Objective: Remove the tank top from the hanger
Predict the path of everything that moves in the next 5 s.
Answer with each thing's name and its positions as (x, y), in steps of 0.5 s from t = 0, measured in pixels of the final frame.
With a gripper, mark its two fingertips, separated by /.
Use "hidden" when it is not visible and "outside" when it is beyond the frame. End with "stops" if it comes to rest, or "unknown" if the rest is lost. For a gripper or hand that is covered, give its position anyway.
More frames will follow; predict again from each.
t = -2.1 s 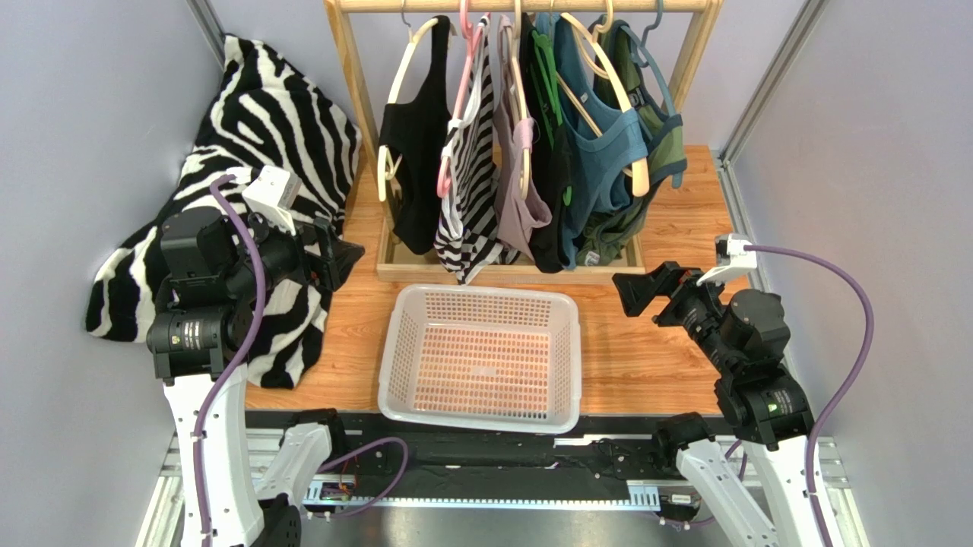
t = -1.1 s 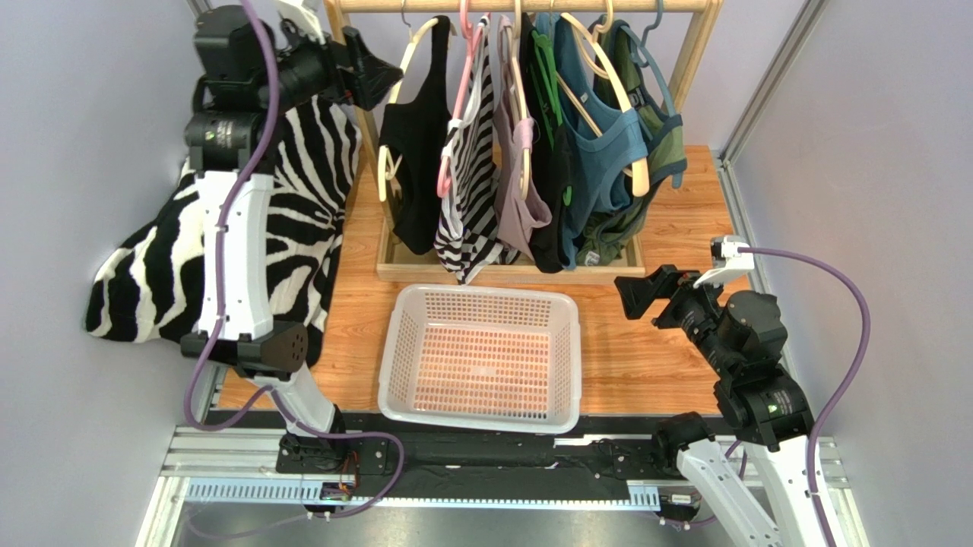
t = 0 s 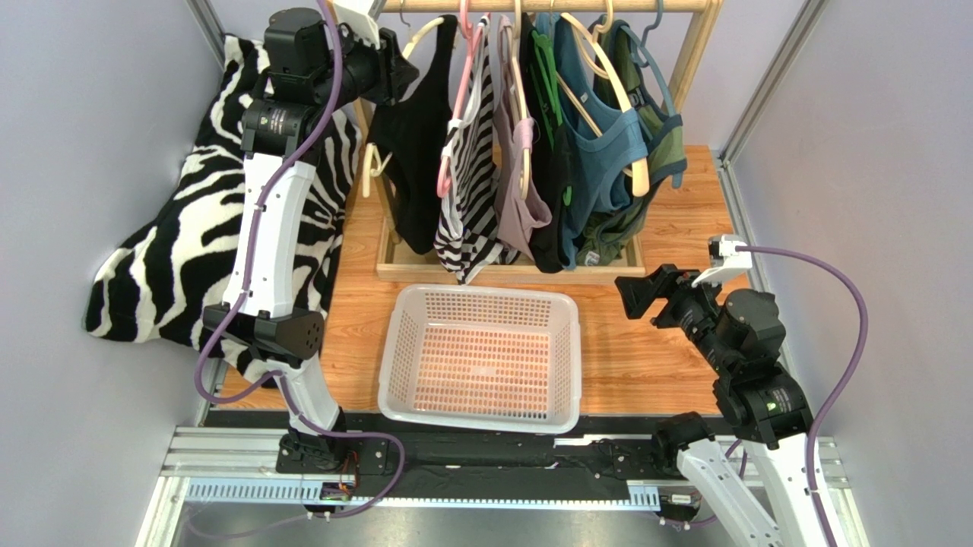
black tank top: (414, 149) (412, 143) (402, 149) (374, 171) (345, 199) (339, 211) (414, 244) (434, 232) (442, 287) (444, 295) (445, 300)
cream hanger: (395, 96) (388, 90) (363, 94) (328, 140) (246, 142) (178, 151) (297, 121) (346, 148) (397, 230) (416, 237) (417, 242)
robot's left gripper: (403, 64)/(417, 70) (405, 64)/(408, 65) (372, 55)/(375, 56) (321, 122)/(325, 124) (213, 168)/(218, 172) (127, 212)/(136, 218) (254, 140)/(260, 146) (318, 141)/(321, 147) (386, 236)/(388, 239) (401, 220)/(403, 223) (400, 232)/(402, 235)
robot's right gripper: (617, 279)/(653, 279) (621, 280)/(652, 279) (620, 281)/(651, 280) (620, 282)/(650, 280) (622, 283)/(652, 281) (621, 283)/(652, 281) (621, 283)/(651, 281) (618, 284)/(649, 281) (603, 268)/(634, 252) (510, 254)/(543, 228) (501, 235)/(535, 218)

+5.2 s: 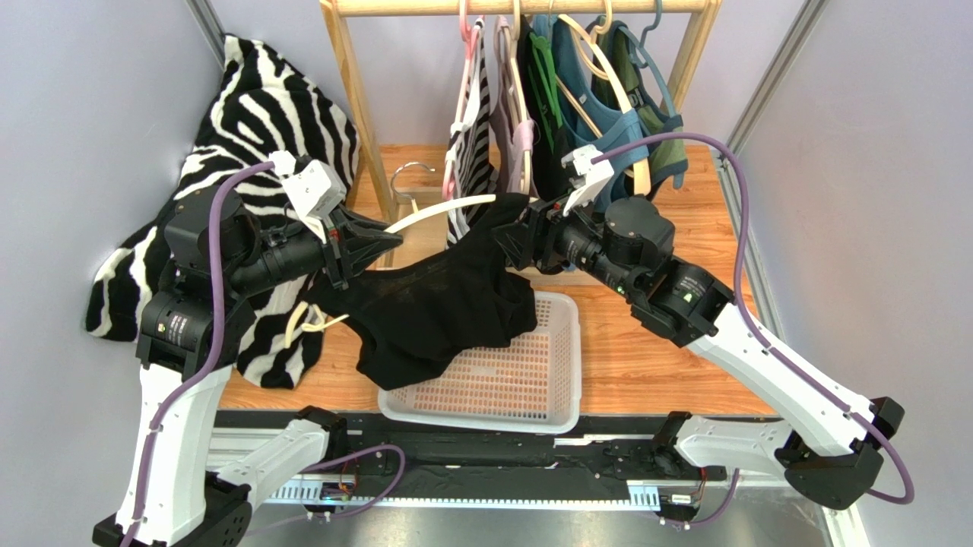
cream hanger: (417, 245) (410, 248) (413, 248) (414, 246) (412, 248) (410, 251) (410, 253) (408, 261) (397, 280) (399, 265) (415, 241)
robot's left gripper: (399, 234)/(401, 237) (394, 237)/(396, 240) (396, 236)/(398, 239) (395, 235)/(397, 238) (394, 237)/(396, 240) (393, 241)/(395, 244) (394, 244)/(396, 247) (391, 242)/(393, 245) (378, 277)/(380, 281) (376, 252)/(378, 256) (390, 228)/(392, 232)
robot's right gripper: (492, 233)/(521, 218) (478, 235)/(512, 219) (492, 250)/(526, 230) (486, 259)/(519, 238) (462, 261)/(495, 241) (475, 248)/(516, 226) (484, 235)/(492, 231) (517, 228)/(517, 228) (567, 201)/(567, 201) (563, 259)/(563, 259) (539, 274)/(539, 274)

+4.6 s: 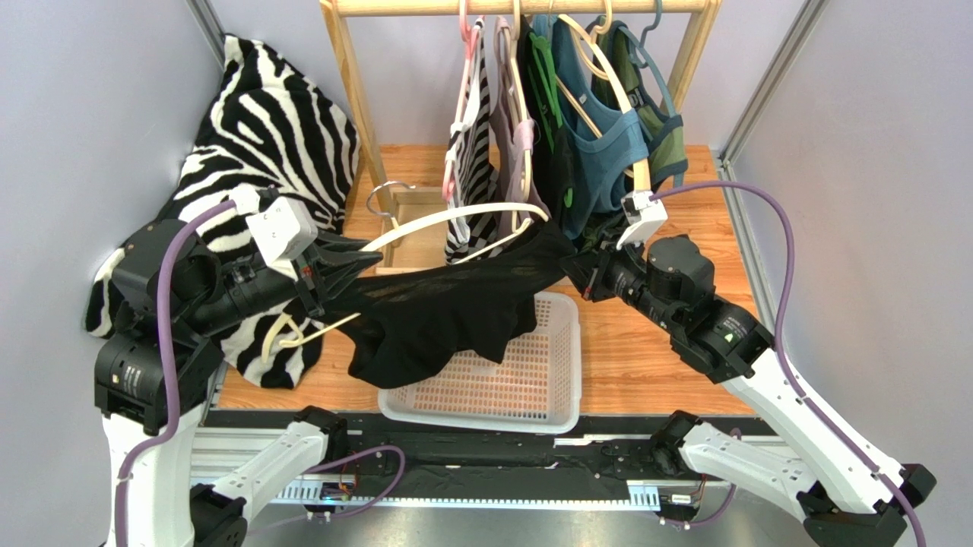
black tank top: (453, 308) (440, 313) (435, 331) (435, 343) (433, 351) (436, 340) (449, 320) (457, 311) stops
cream hanger: (400, 261) (418, 237) (424, 252) (435, 290) (441, 310) (467, 290) (500, 263) (506, 252) (501, 254) (506, 255) (525, 260)
robot's left gripper: (380, 247)/(382, 251) (389, 224)/(391, 227) (406, 235)/(408, 238) (430, 279)/(430, 283) (429, 300)/(429, 305) (433, 259)/(433, 305) (397, 199)/(420, 256) (425, 250)/(429, 260) (432, 234)/(443, 261) (440, 242)/(440, 242) (409, 231)/(409, 231)
robot's right gripper: (561, 262)/(561, 262) (537, 278)/(537, 278) (533, 296)/(568, 263) (534, 299)/(563, 251) (525, 321)/(539, 278) (539, 312)/(540, 309) (586, 284)/(588, 281) (585, 279)/(587, 276) (581, 280)/(583, 277) (584, 281)/(586, 278) (610, 289)/(613, 287)

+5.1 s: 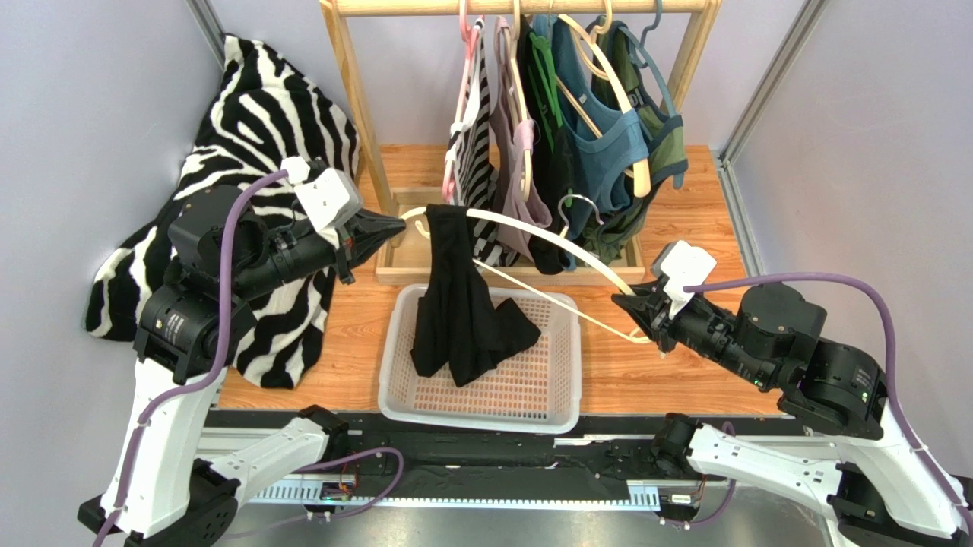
black tank top: (467, 313) (471, 316) (467, 315) (467, 310) (465, 310) (452, 306) (452, 309) (457, 325) (470, 365) stops
cream hanger: (532, 261) (548, 270) (537, 263) (537, 258) (534, 263) (557, 273) (580, 279) (608, 268) (578, 259) (525, 306) (518, 323)
robot's left gripper: (405, 222)/(405, 222) (428, 243)/(440, 282) (434, 271)/(447, 306) (432, 251)/(453, 290) (444, 261)/(444, 261) (402, 252)/(402, 252) (394, 215)/(394, 215) (430, 262)/(431, 264) (421, 249)/(430, 309) (422, 277)/(422, 339) (426, 300)/(425, 334)
robot's right gripper: (615, 295)/(617, 292) (631, 307)/(633, 304) (619, 294)/(621, 291) (617, 295)/(619, 292) (614, 295)/(616, 292) (631, 304)/(633, 301) (679, 332)/(681, 329) (690, 311)/(693, 308) (664, 293)/(667, 290) (610, 316)/(611, 313) (596, 327)/(597, 323)

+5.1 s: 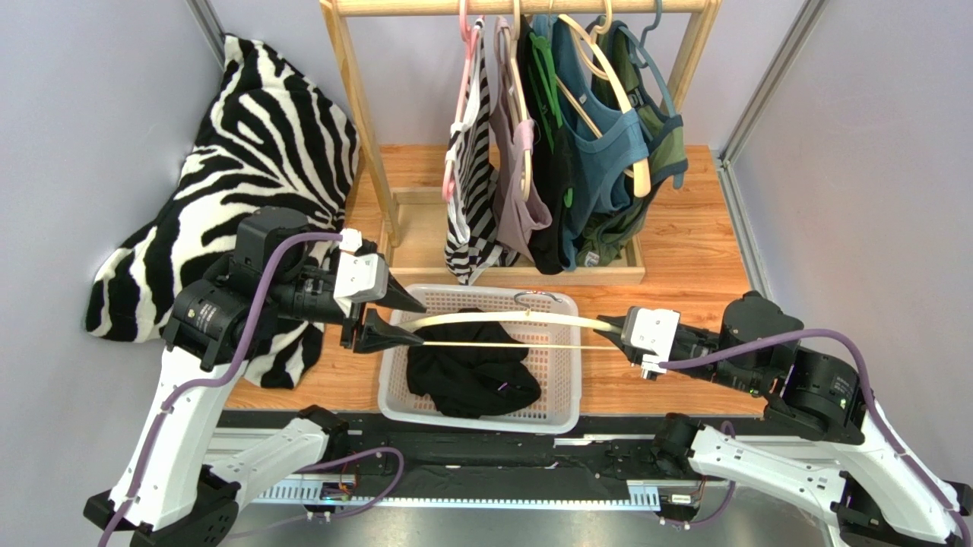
cream hanger: (517, 327) (514, 320) (482, 323) (375, 217) (333, 140) (365, 121) (379, 96) (379, 97) (380, 100) (384, 102) (392, 105)
robot's left gripper: (426, 312)/(424, 341) (425, 335)/(425, 338) (386, 336)/(386, 341) (291, 293)/(295, 298) (293, 227)/(298, 229) (340, 175)/(344, 176) (351, 135)/(355, 135) (351, 137)/(355, 137) (336, 141)/(378, 146) (324, 144)/(372, 168) (323, 185)/(370, 220)
robot's right gripper: (594, 326)/(595, 323) (593, 321)/(594, 318) (603, 305)/(632, 259) (626, 273)/(672, 230) (605, 273)/(644, 235) (586, 266)/(616, 237) (556, 272)/(581, 248) (546, 273)/(572, 249) (487, 191)/(542, 164) (424, 175)/(476, 140) (433, 160)/(493, 142)

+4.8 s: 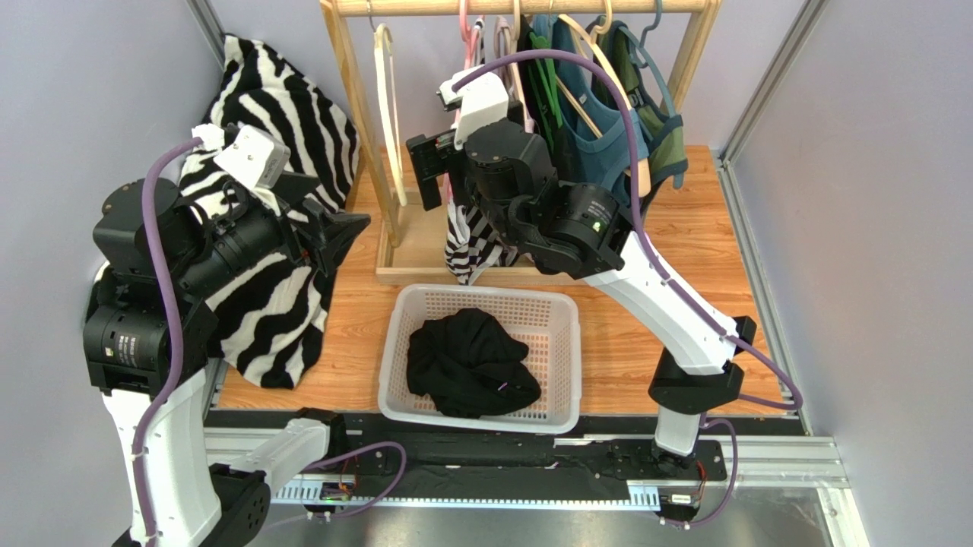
zebra-striped tank top: (476, 185) (476, 185) (476, 184) (476, 181) (481, 183) (485, 182) (485, 179) (487, 179) (490, 178) stops
pink hanger: (462, 102) (462, 102) (471, 102) (474, 102) (484, 102) (490, 102) (489, 102) (490, 102) (489, 102) (497, 101) (482, 112)
robot's left gripper: (321, 180)/(368, 214) (320, 195)/(368, 230) (317, 202)/(365, 238) (317, 205)/(365, 243) (318, 208)/(366, 245) (319, 212)/(367, 249) (318, 216)/(365, 253) (323, 224)/(369, 260) stops
robot's right gripper: (427, 165)/(487, 143) (446, 143)/(500, 138) (474, 139)/(513, 139) (478, 145)/(506, 144) (475, 145)/(497, 142) (484, 140)/(506, 135) (492, 160)/(531, 151) (514, 143)/(517, 142) (502, 136)/(504, 135) (523, 136)/(525, 135) (507, 173)/(510, 172)

